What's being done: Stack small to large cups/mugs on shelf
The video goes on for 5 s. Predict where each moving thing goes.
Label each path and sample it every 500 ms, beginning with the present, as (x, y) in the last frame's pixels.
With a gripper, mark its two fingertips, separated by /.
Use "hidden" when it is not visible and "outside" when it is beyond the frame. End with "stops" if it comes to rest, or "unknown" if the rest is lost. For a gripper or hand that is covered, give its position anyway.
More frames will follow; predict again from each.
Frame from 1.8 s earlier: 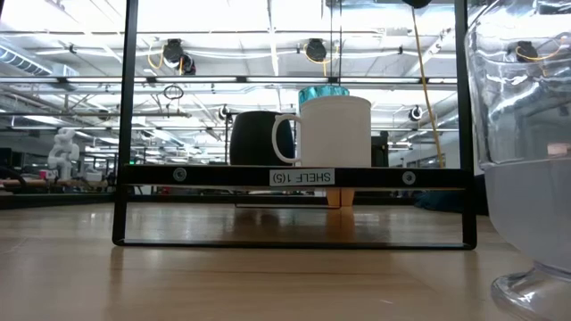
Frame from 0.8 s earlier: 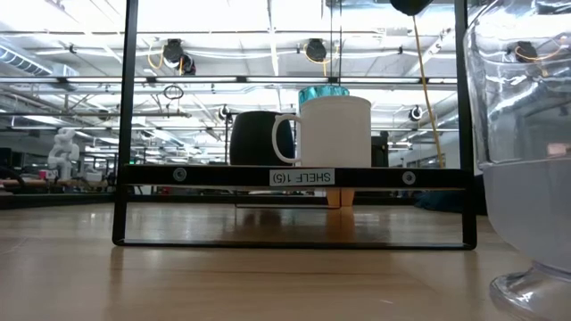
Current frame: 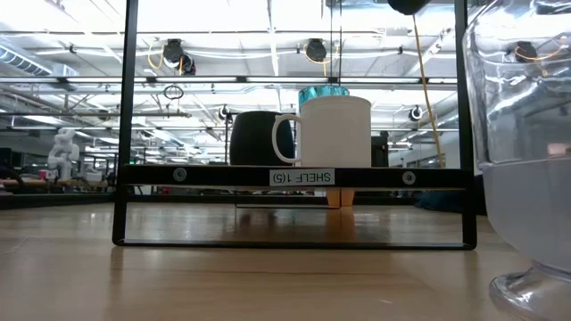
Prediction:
white paper cup: hidden hidden (207, 29) (236, 45) (229, 73) (240, 111) (242, 113) (243, 119) (244, 128) stops
robot's left gripper: outside outside outside (232, 8)/(232, 8) (227, 35)/(227, 35) (236, 70)/(236, 70) (240, 77)/(240, 77) (240, 87)/(240, 87) (239, 97)/(238, 97) (240, 99)/(238, 95) (239, 90)/(237, 76)

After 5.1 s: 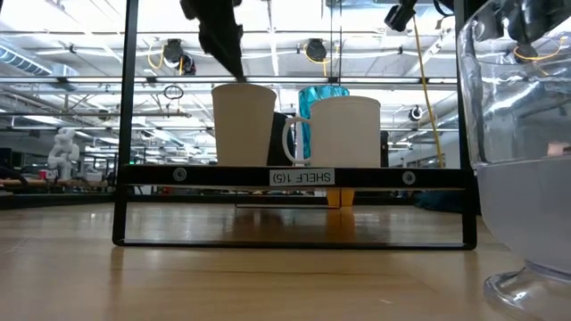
robot's left gripper: (239, 78)/(236, 61) outside outside outside outside outside outside outside outside outside outside
robot's right gripper: outside outside outside outside/(333, 2) (347, 74)/(348, 79) (365, 119)/(365, 121) (367, 142)/(365, 142) (355, 148)/(352, 147) (347, 160)/(344, 158) (347, 170)/(344, 168) (343, 169)/(341, 166)

